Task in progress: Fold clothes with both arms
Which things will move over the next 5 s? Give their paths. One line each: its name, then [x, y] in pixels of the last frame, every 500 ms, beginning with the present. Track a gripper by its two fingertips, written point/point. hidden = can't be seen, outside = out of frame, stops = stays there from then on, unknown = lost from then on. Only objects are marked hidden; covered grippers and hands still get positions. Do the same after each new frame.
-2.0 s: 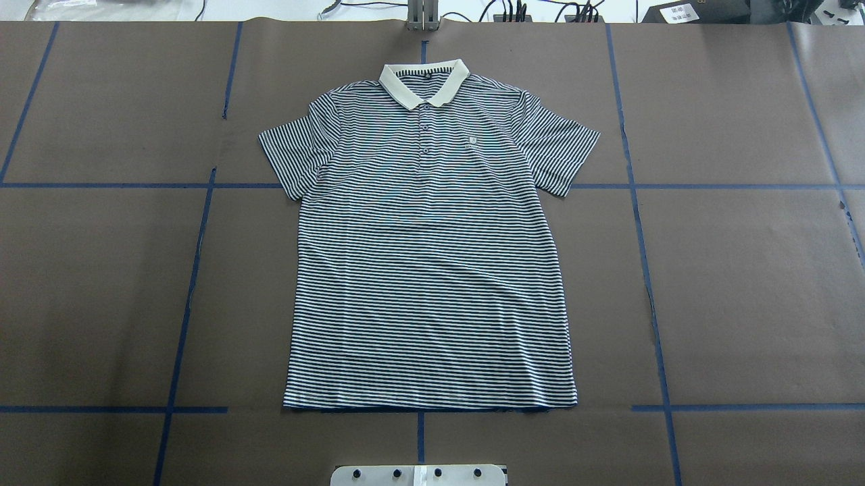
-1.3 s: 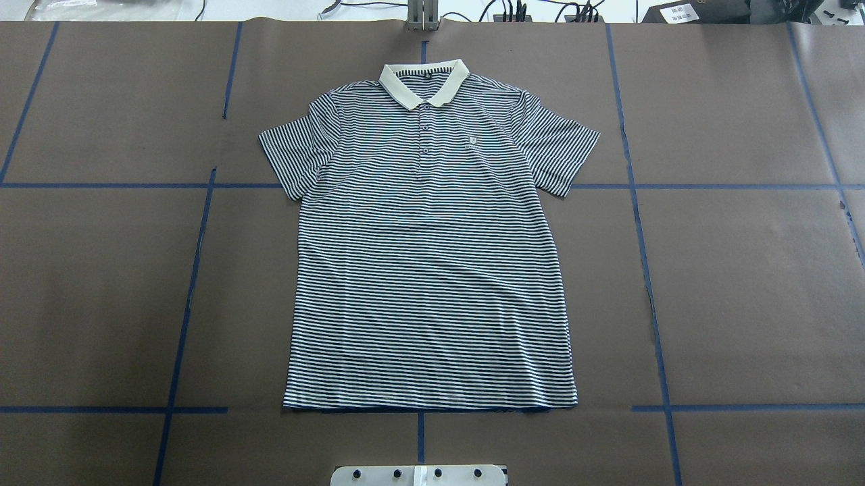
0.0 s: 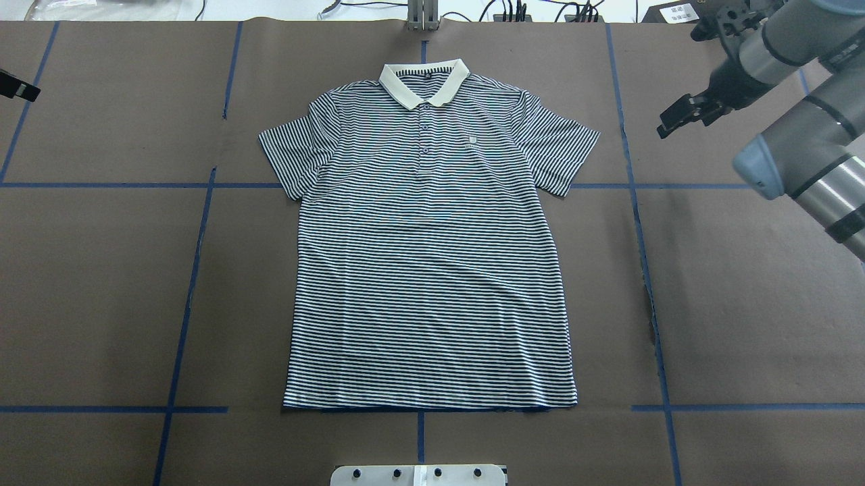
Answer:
robot's left gripper: outside/[37, 95] [36, 67]/[84, 86] [51, 69]/[102, 87] [52, 67]/[103, 86] [52, 66]/[103, 86] [52, 66]/[103, 86] [52, 66]/[103, 85] [49, 70]/[100, 89] [47, 72]/[98, 90] [48, 70]/[99, 89] [76, 75]/[128, 87]
robot's right gripper: [657, 134]/[698, 123] [590, 127]/[631, 122] [574, 126]/[615, 120] [572, 136]/[611, 129] [574, 138]/[609, 132] [581, 136]/[594, 134] [571, 129]/[573, 129] [526, 128]/[527, 128] [476, 121]/[477, 120] [471, 122]/[474, 122] [452, 128]/[483, 126]

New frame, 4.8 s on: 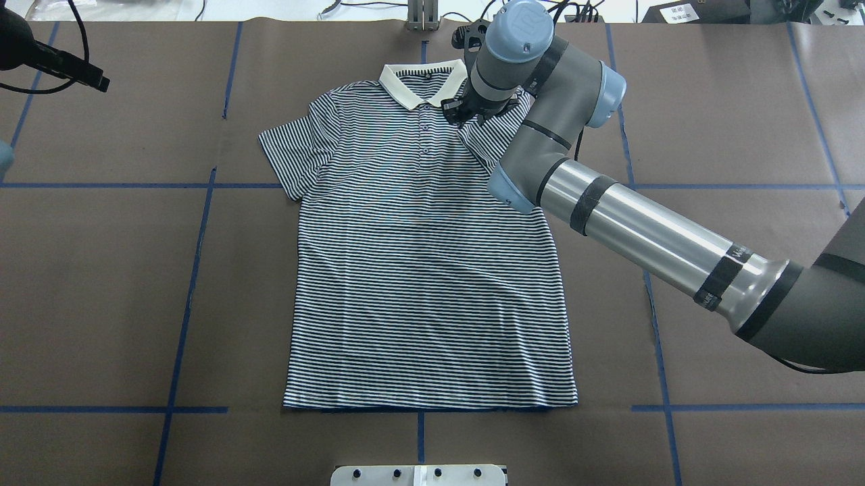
robot's left gripper: [54, 68]/[106, 86] [132, 97]/[182, 100] [223, 133]/[270, 129] [239, 139]/[284, 136] [244, 141]/[286, 138] [251, 140]/[285, 138] [270, 137]/[275, 137] [280, 124]/[280, 124] [319, 116]/[319, 116] [370, 115]/[370, 115] [359, 108]/[387, 101]
robot's right gripper: [459, 124]/[477, 122] [463, 134]/[510, 133] [531, 126]/[582, 128] [562, 124]/[612, 126] stops

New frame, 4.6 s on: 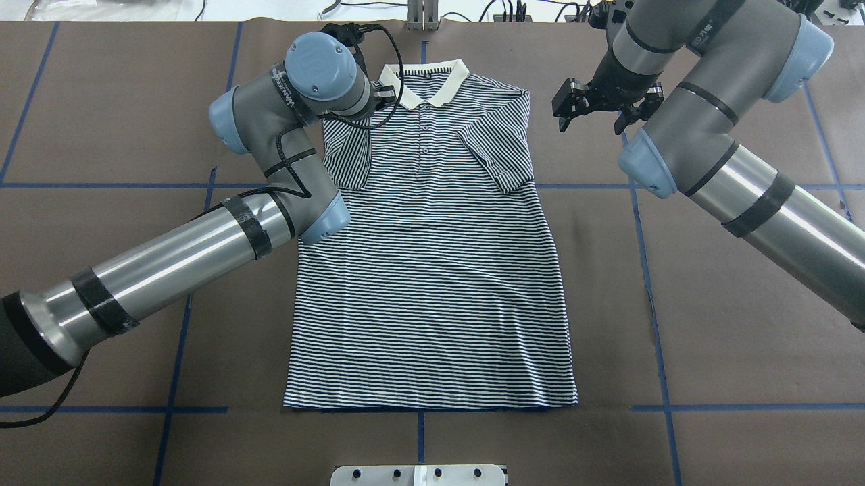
robot's left gripper: [369, 112]/[370, 112] [356, 108]/[394, 98] [313, 141]/[362, 134] [269, 191]/[323, 189] [269, 207]/[324, 205] [269, 207]/[324, 206] [269, 207]/[325, 206] [270, 207]/[326, 206] [271, 209]/[326, 208] [273, 226]/[328, 222] [284, 344]/[338, 328]
robot's right gripper: [562, 129]/[613, 131] [562, 130]/[612, 132] [559, 176]/[610, 183] [562, 284]/[612, 295] [545, 360]/[596, 368] [547, 384]/[598, 390] [556, 388]/[587, 392] [560, 388]/[585, 391] [570, 389]/[571, 389] stops

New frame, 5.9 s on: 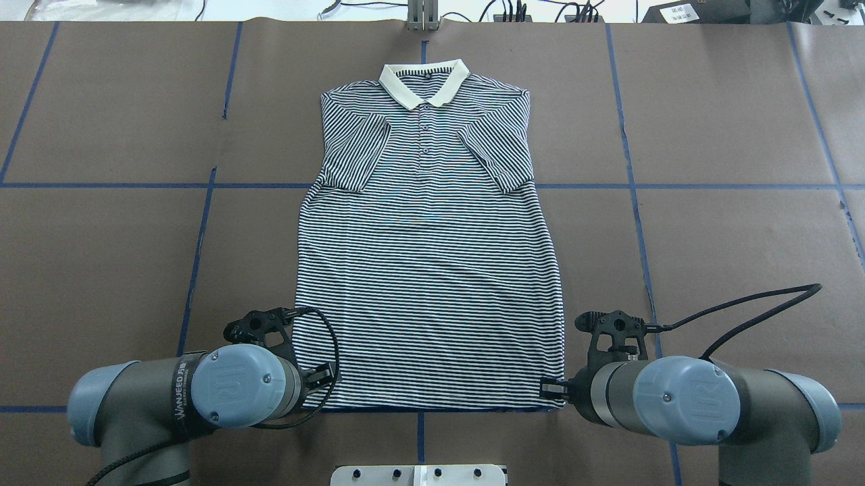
striped polo shirt: [428, 246] [428, 246] [428, 246] [428, 246] [429, 272] [429, 300] [429, 323] [424, 300] [426, 265] [423, 243] [421, 233]
robot's left gripper: [271, 399]/[324, 380] [272, 404]/[322, 386] [288, 400]/[313, 391] [303, 398]/[304, 397] [296, 396]/[297, 396] [290, 450]/[291, 450] outside [273, 438]/[275, 438] [275, 342]/[276, 342] [280, 253]/[281, 253] [271, 188]/[272, 188]
robot's right gripper: [560, 390]/[561, 390] [560, 388]/[561, 388] [560, 388]/[561, 388] [563, 386]/[564, 386] [566, 390]/[567, 390] [591, 428]/[592, 428] [600, 459]/[601, 459] [579, 380]/[580, 380] [570, 272]/[571, 272] [551, 207]/[552, 207] [544, 165]/[545, 165]

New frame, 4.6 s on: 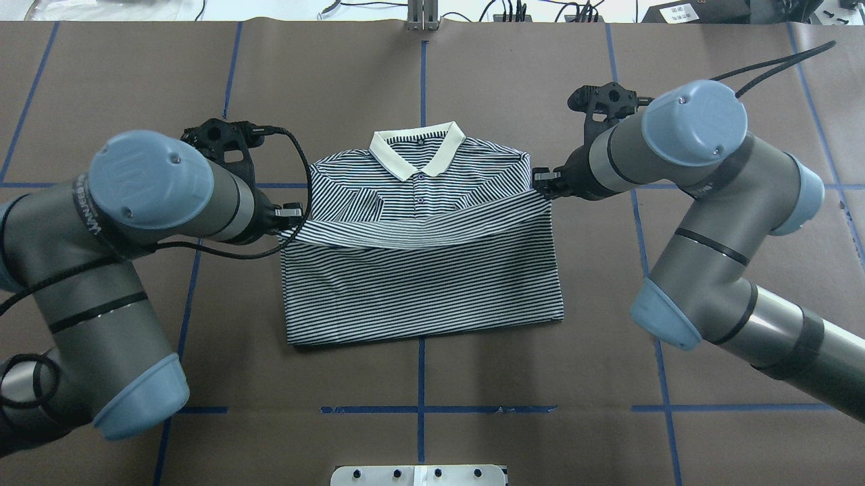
striped polo shirt: [422, 239] [420, 231] [419, 227] [418, 224] stops
robot's left gripper: [276, 228]/[277, 228] [272, 185]/[273, 185] [272, 180]/[273, 180] [274, 167]/[275, 167] [276, 165]/[277, 165] [277, 154]/[278, 154] [282, 150]/[283, 150] [287, 148]/[291, 147] [270, 152]/[306, 146] [267, 150]/[316, 140] [274, 148]/[324, 136]
robot's right gripper: [547, 194]/[548, 194] [548, 160]/[549, 160] [554, 151]/[555, 151] [536, 138]/[537, 139] [540, 133]/[541, 133] [541, 129]/[542, 129] [540, 129]/[541, 129] [533, 128]/[538, 129] [518, 131]/[556, 138] [519, 169]/[564, 179] [519, 231]/[567, 241]

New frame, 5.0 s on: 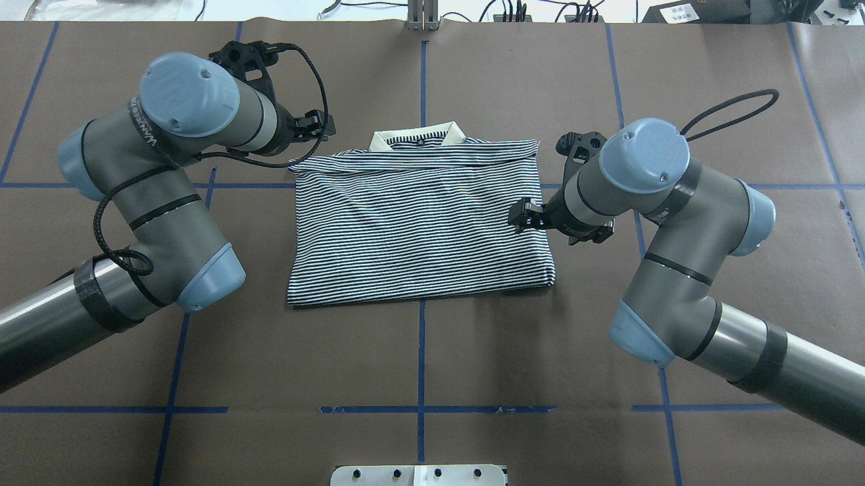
striped polo shirt: [420, 219] [420, 219] [420, 219] [420, 219] [420, 220] [438, 234] [478, 274] [517, 333] [526, 350] stops
robot's left gripper: [274, 148]/[324, 136] [277, 148]/[328, 136] [278, 148]/[329, 136] [279, 147]/[330, 135] [278, 147]/[329, 135] [280, 147]/[330, 135] [283, 149]/[334, 138] [290, 158]/[340, 147] [302, 181]/[353, 171] [338, 280]/[387, 263] [347, 358]/[397, 335]
robot's right gripper: [519, 236]/[567, 245] [518, 265]/[566, 273] [519, 272]/[565, 279] [522, 276]/[563, 283] [539, 283]/[546, 284] [550, 290]/[552, 290] [605, 359]/[607, 359] [626, 457]/[629, 457] [603, 475]/[641, 482] [573, 362]/[630, 380] [568, 310]/[622, 331]

